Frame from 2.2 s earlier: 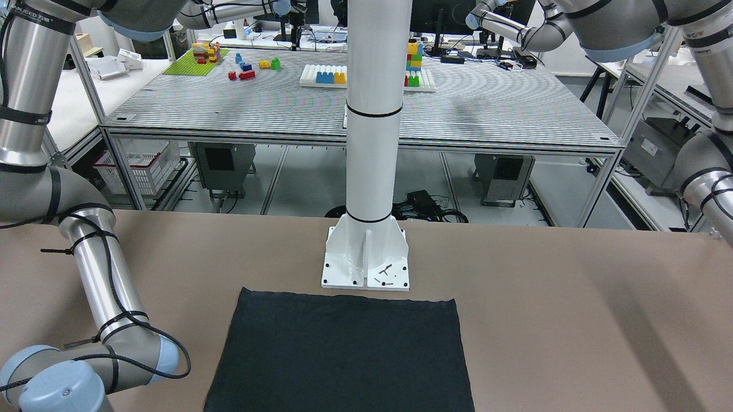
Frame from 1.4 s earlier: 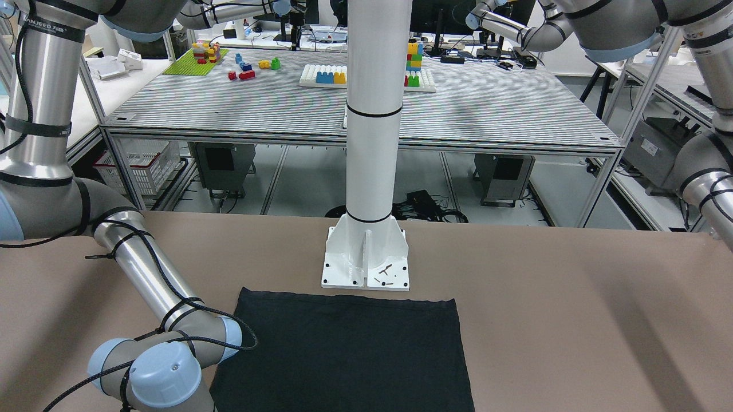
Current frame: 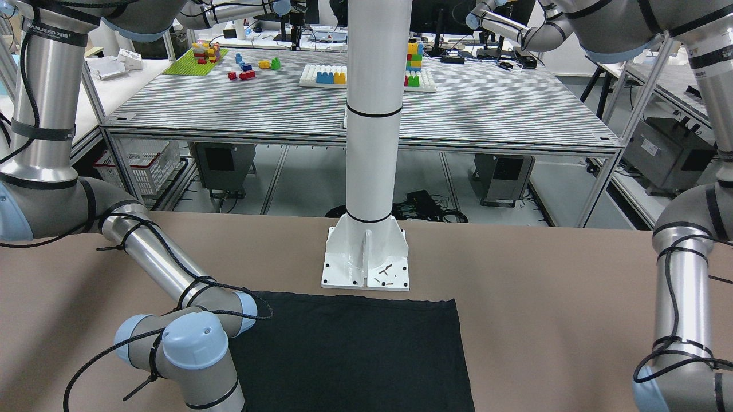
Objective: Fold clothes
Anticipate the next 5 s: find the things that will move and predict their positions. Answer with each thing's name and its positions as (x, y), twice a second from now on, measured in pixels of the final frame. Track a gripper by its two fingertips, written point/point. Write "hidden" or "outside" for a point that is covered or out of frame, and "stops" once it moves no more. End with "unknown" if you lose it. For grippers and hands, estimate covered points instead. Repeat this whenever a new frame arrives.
left gripper: outside outside outside outside outside outside outside outside outside (187, 405)/(227, 409) (201, 373)/(234, 376)

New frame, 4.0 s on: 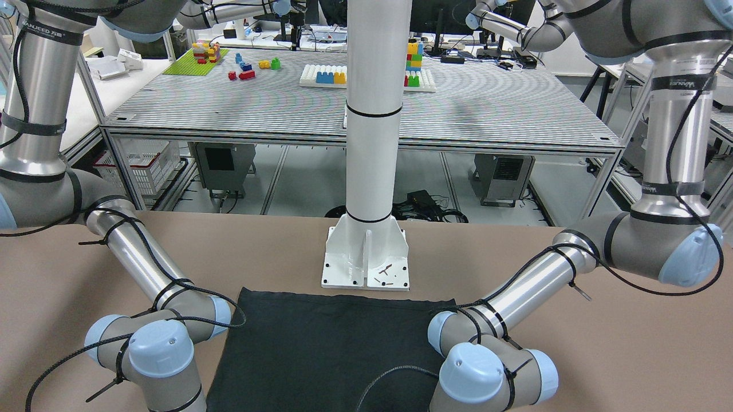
left gripper: outside (187, 405)/(227, 409) (200, 375)/(234, 379) (224, 320)/(246, 324) (239, 285)/(253, 289) (242, 282)/(250, 284) (244, 280)/(248, 280) (247, 280)/(250, 280) stops
right gripper: outside (436, 399)/(478, 409) (442, 395)/(483, 405) (452, 387)/(492, 398) (457, 379)/(496, 390) (455, 371)/(490, 380) (453, 359)/(484, 366) (453, 332)/(474, 336) (453, 304)/(464, 306) (451, 299)/(457, 300) (449, 296)/(453, 298)

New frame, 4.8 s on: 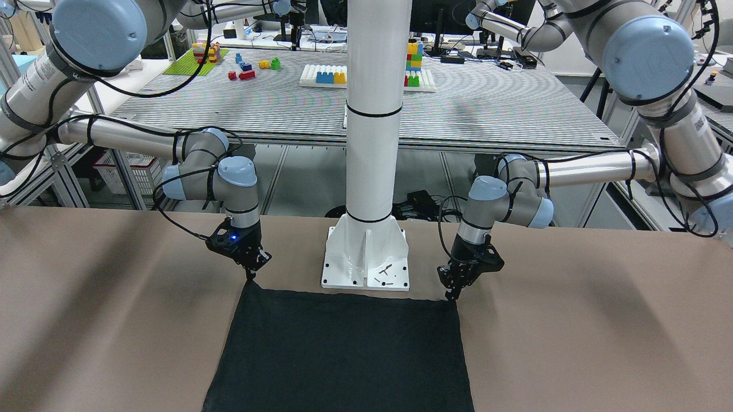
black cloth: (341, 356) (342, 355) (342, 353) (343, 355) (342, 366) (338, 382) (334, 399) (332, 407) hidden hidden hidden
left gripper: (250, 279)/(253, 279) (251, 276)/(254, 276) (252, 273)/(256, 273) (244, 290)/(248, 290) (228, 324)/(233, 324) outside outside outside outside outside outside
right gripper: (449, 300)/(454, 301) (448, 290)/(452, 291) (447, 280)/(451, 281) (448, 290)/(451, 291) (449, 319)/(452, 320) outside outside outside outside outside outside

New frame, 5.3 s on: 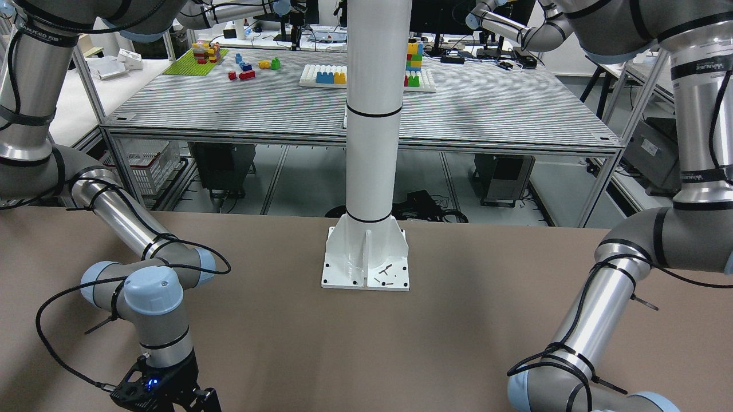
black cloth: hidden hidden (236, 411) (256, 394) (291, 367) (303, 357) (304, 358) stops
left gripper: (172, 411)/(211, 411) (189, 411)/(215, 411) (207, 411)/(218, 411) (237, 366)/(242, 365) (274, 288)/(280, 287) (282, 268)/(297, 265) (273, 276)/(302, 273) (268, 282)/(300, 280) (264, 288)/(296, 287) (261, 291)/(294, 290) (260, 293)/(293, 292)
right gripper: outside outside outside outside outside outside (444, 411)/(479, 411) (448, 408)/(479, 409) (454, 403)/(480, 406) (457, 403)/(478, 406) (460, 407)/(474, 408)

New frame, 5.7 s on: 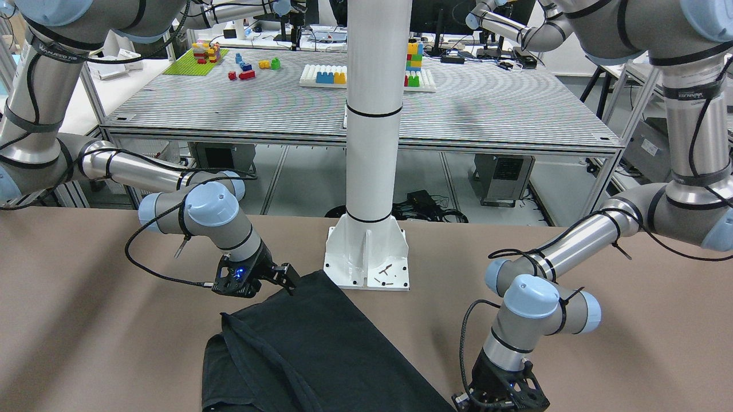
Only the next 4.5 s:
black cloth: (314, 359) (330, 366) (335, 371) (340, 375) stops
left gripper: (258, 294)/(291, 294) (258, 297)/(289, 299) (266, 312)/(298, 310) (273, 326)/(308, 322) (291, 337)/(322, 335) (306, 340)/(329, 342) (307, 338)/(323, 339) (308, 335)/(317, 337) stops

